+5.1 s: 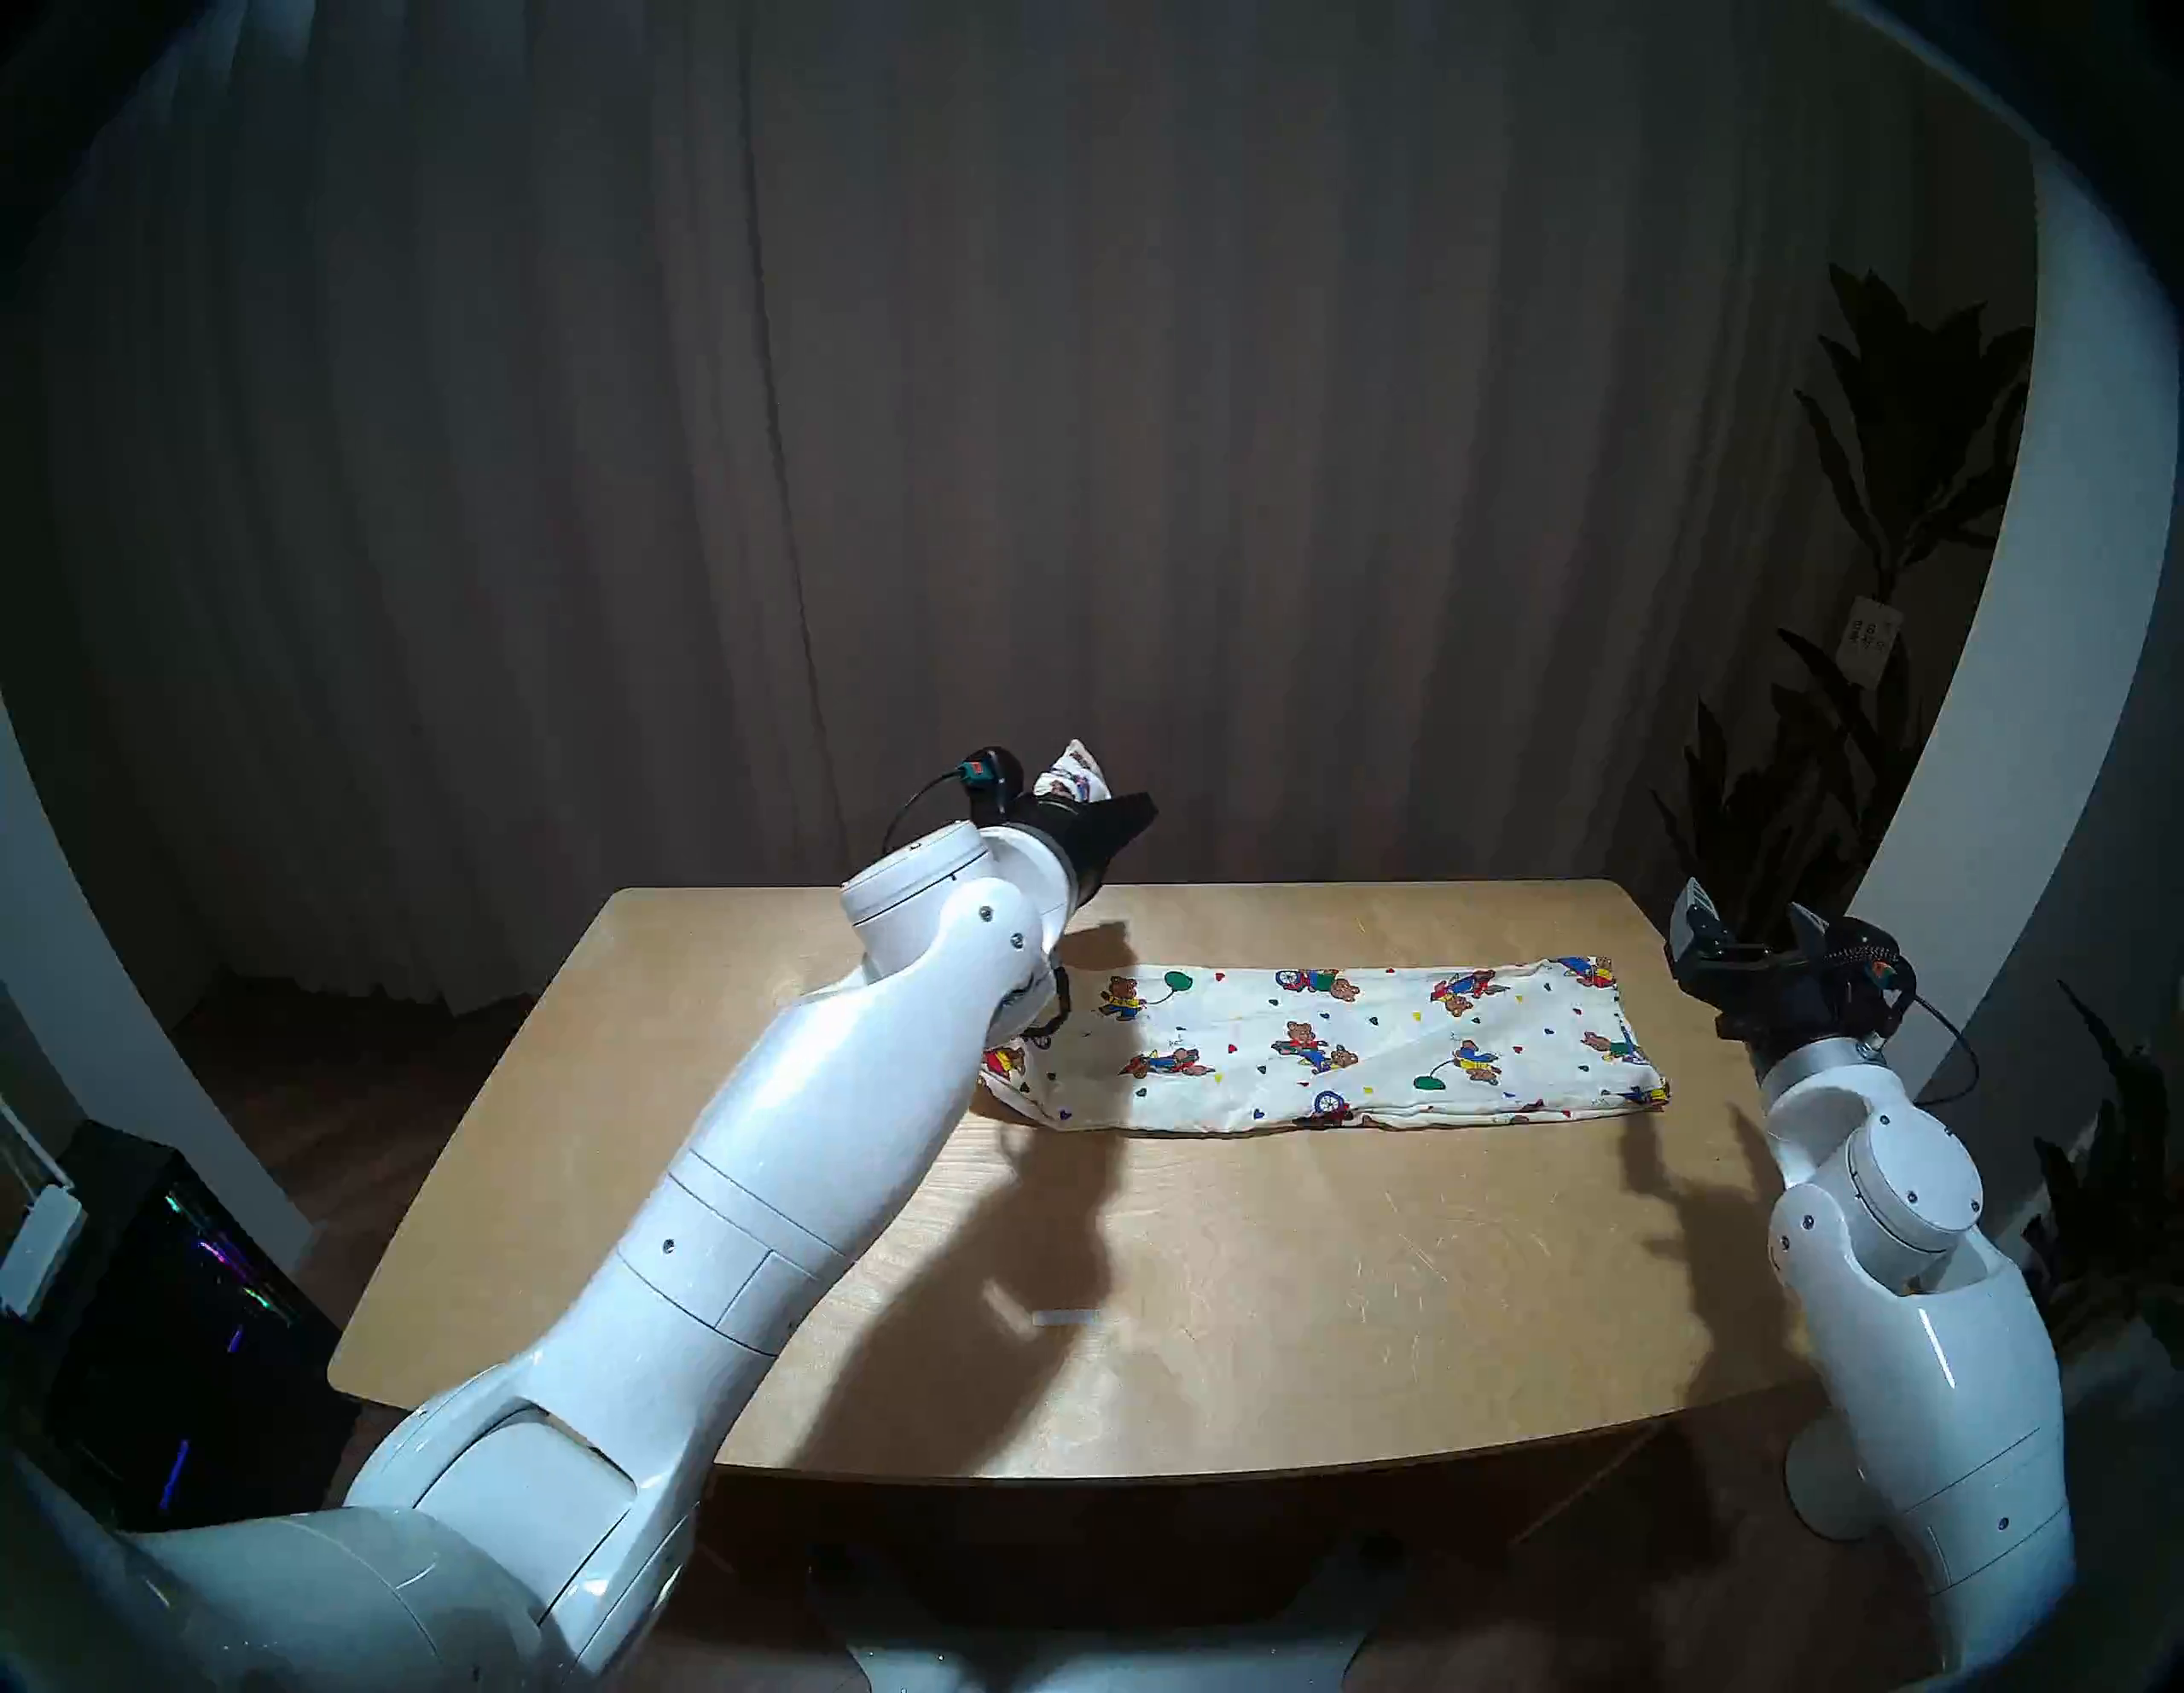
white teddy bear print pants: (1290, 1024) (1327, 1021) (1355, 1021) (1371, 1021) (1381, 1021) (1387, 1023) (1389, 1028) stops
robot's left gripper: (1096, 819)/(1099, 817) (1209, 816)/(1212, 816) (1335, 833)/(1337, 832) (1420, 848)/(1423, 848) (1499, 879)/(1502, 879) (1532, 880)/(1535, 880) (1527, 902)/(1530, 903) (1512, 954)/(1528, 958) (1499, 990)/(1502, 991) (1520, 985)/(1523, 986) (1464, 948)/(1563, 964)
robot's right gripper: (1790, 905)/(1692, 880) (1821, 927)/(1724, 903) (1852, 943)/(1755, 919) (1870, 957)/(1775, 933) (1887, 958)/(1792, 935) (1929, 885)/(1832, 860) (1975, 830)/(1878, 803) (1974, 856)/(1876, 831) (1971, 934)/(1874, 909) (1969, 1044)/(1879, 1017) (1937, 1111)/(1846, 1085)

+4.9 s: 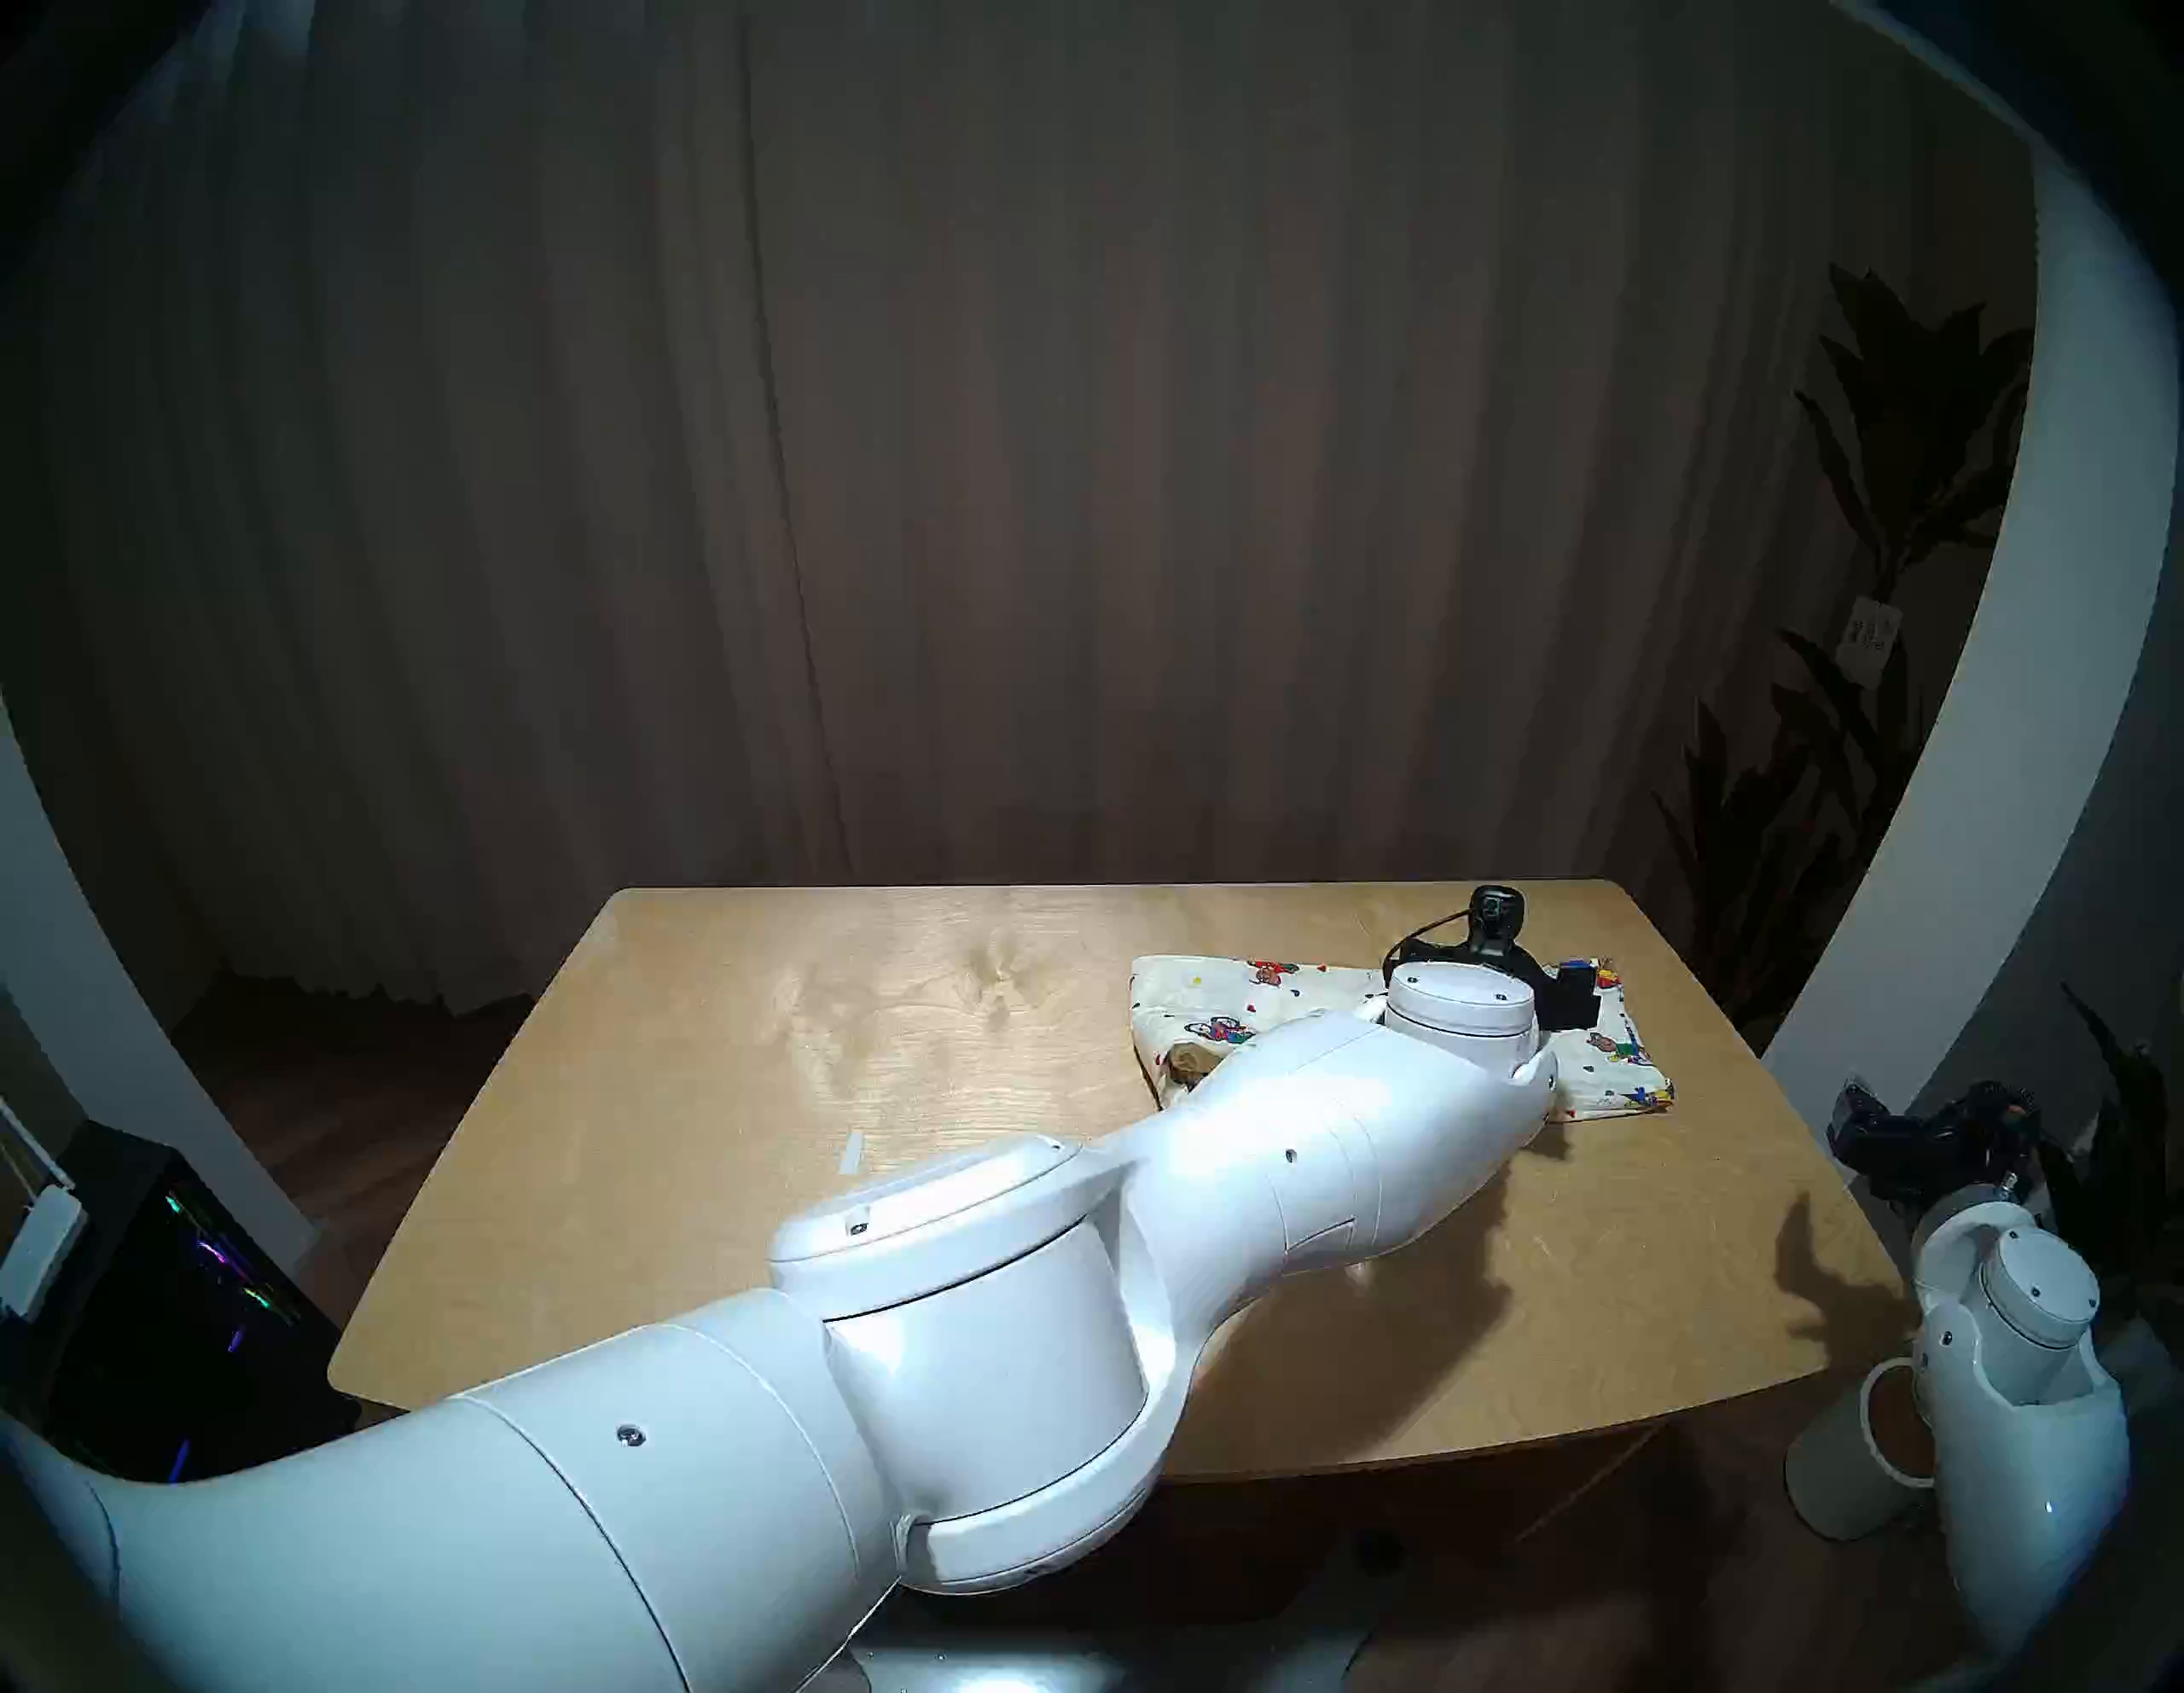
robot's left gripper: (1468, 959)/(1567, 978) (1431, 869)/(1530, 871) (1238, 750)/(1328, 742) (997, 787)/(1078, 773) (849, 836)/(928, 817) (810, 842)/(889, 817) (802, 838)/(881, 810) (798, 834)/(877, 801) (804, 836)/(884, 798) (799, 857)/(880, 815) (795, 875)/(879, 830)
robot's right gripper: (1952, 1102)/(1863, 1075) (1835, 1104)/(1740, 1080) (1662, 1037)/(1572, 1015) (1612, 1012)/(1530, 975) (1572, 1031)/(1502, 978) (1541, 1043)/(1485, 977) (1524, 1040)/(1478, 967) (1506, 1016)/(1493, 988) (1530, 940)/(1529, 938) (1514, 928)/(1513, 925) (1571, 922)/(1570, 919)

